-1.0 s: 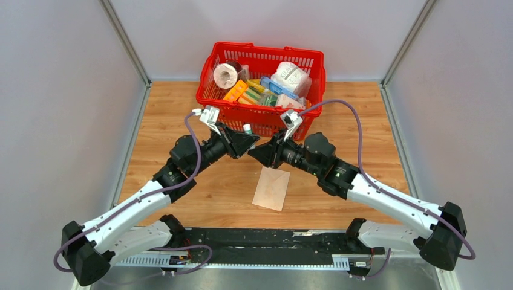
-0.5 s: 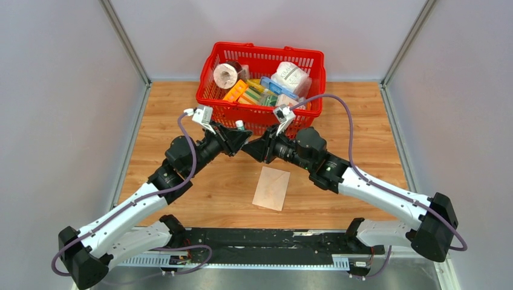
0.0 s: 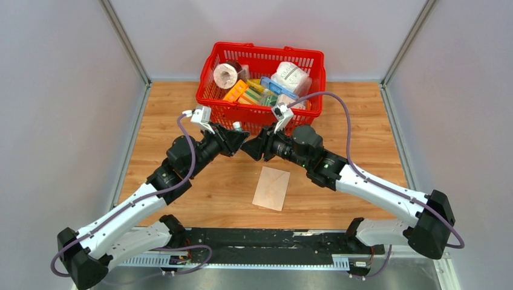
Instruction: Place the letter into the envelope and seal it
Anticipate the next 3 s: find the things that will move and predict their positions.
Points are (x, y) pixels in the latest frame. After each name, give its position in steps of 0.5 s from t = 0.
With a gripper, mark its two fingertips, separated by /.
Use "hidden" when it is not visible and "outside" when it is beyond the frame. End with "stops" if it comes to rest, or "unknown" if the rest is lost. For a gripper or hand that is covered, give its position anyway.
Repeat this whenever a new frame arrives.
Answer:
green and white glue stick: (240, 135) (237, 155) (238, 166) (240, 168) stops
robot's left gripper: (247, 133)/(249, 133) (238, 151)/(241, 151) (238, 171)/(241, 170) (239, 169)/(242, 169) (238, 168)/(245, 168) (238, 167)/(246, 168) (236, 154)/(251, 155)
robot's right gripper: (241, 143)/(247, 141) (261, 141)/(275, 138) (274, 150)/(290, 148) (276, 152)/(292, 150) (276, 153)/(293, 151) (277, 153)/(293, 151) (278, 149)/(297, 147)

